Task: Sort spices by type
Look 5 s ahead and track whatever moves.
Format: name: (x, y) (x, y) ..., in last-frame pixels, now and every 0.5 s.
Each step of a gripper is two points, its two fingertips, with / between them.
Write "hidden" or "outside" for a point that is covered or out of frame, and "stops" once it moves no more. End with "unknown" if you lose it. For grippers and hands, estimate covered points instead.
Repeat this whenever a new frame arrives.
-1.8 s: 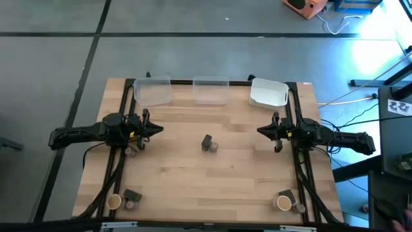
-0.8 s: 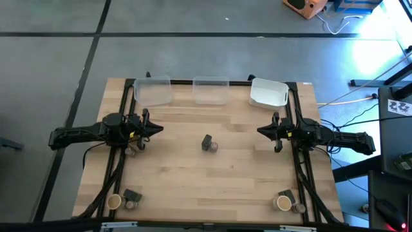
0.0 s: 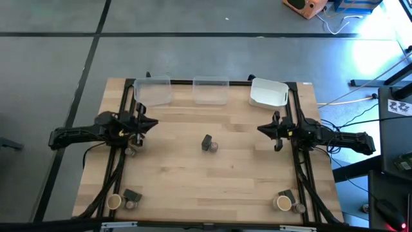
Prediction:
robot's left gripper: (158, 122)/(158, 122) (160, 116)/(160, 117) (188, 118)/(188, 119) (202, 111)/(203, 118) (212, 126)/(213, 139) (210, 131)/(213, 143) (206, 131)/(213, 140) (205, 133)/(212, 142) (202, 135)/(209, 143) (204, 137)/(206, 141) (212, 122)/(214, 126)

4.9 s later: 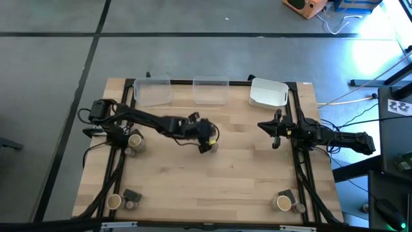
robot's left gripper: (210, 128)/(212, 133) (211, 90)/(213, 95) (204, 74)/(206, 78) (202, 81)/(205, 85) (201, 84)/(204, 87) (200, 85)/(203, 89) (199, 83)/(204, 89) (207, 87)/(211, 95) (215, 120)/(215, 130) (215, 133)/(215, 143) (217, 140)/(216, 149)

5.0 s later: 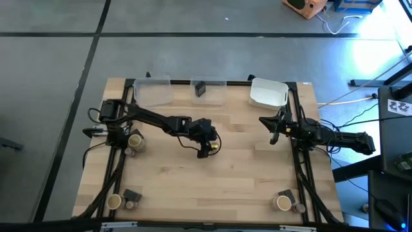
small spice jar with silver lid: (214, 148) (214, 148) (213, 147) (209, 137) (204, 127) hidden hidden hidden hidden hidden hidden
robot's left gripper: (217, 140)/(216, 149) (216, 143)/(215, 152) (217, 144)/(216, 150) (213, 130)/(214, 137) (195, 102)/(197, 109) (174, 79)/(179, 84) (160, 82)/(166, 85) (157, 88)/(163, 91) (156, 90)/(163, 93) (154, 87)/(162, 90) (176, 95)/(180, 102)

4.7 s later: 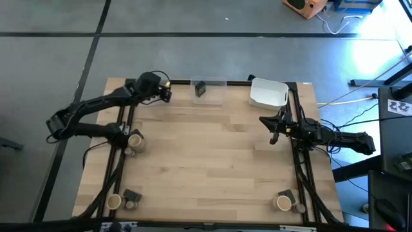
robot's left gripper: (160, 84)/(168, 88) (183, 105)/(186, 114) (179, 129)/(180, 139) (150, 149)/(154, 159) (132, 156)/(136, 165) (126, 150)/(130, 159) (125, 147)/(130, 155) (126, 147)/(132, 154) (133, 158)/(139, 166) (142, 163)/(146, 171) (143, 160)/(147, 169)

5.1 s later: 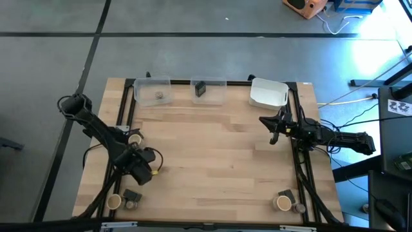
robot's left gripper: (143, 160)/(146, 169) (146, 163)/(149, 172) (144, 158)/(148, 167) (141, 157)/(148, 163) (139, 161)/(149, 163) (143, 163)/(152, 164) (146, 162)/(152, 163) (156, 165)/(161, 169) (179, 154)/(183, 159) (193, 145)/(195, 151) (192, 141)/(193, 147)
robot's right gripper: (259, 119)/(260, 118) (259, 119)/(260, 118) (259, 119)/(260, 118) (259, 119)/(260, 118) (259, 119)/(259, 119) (259, 119)/(259, 119) (259, 119)/(259, 119) (258, 126)/(258, 125) (259, 128)/(259, 127) (251, 129)/(251, 128) (235, 130)/(235, 129)

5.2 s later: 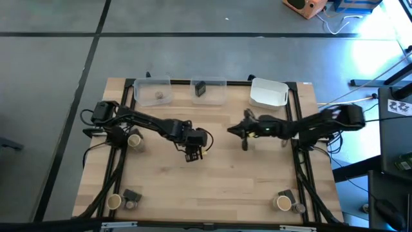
robot's left gripper: (195, 140)/(196, 147) (194, 139)/(195, 146) (194, 139)/(195, 146) (193, 139)/(194, 146) (193, 139)/(195, 145) (183, 127)/(185, 134) (170, 97)/(174, 102) (157, 80)/(163, 83) (156, 80)/(162, 83) (158, 83)/(164, 86) (158, 85)/(164, 88)
robot's right gripper: (226, 130)/(226, 130) (202, 137)/(202, 136) (198, 139)/(198, 139) (200, 140)/(200, 140) (200, 141)/(200, 141) (209, 140)/(209, 140) (217, 146)/(217, 146) stops

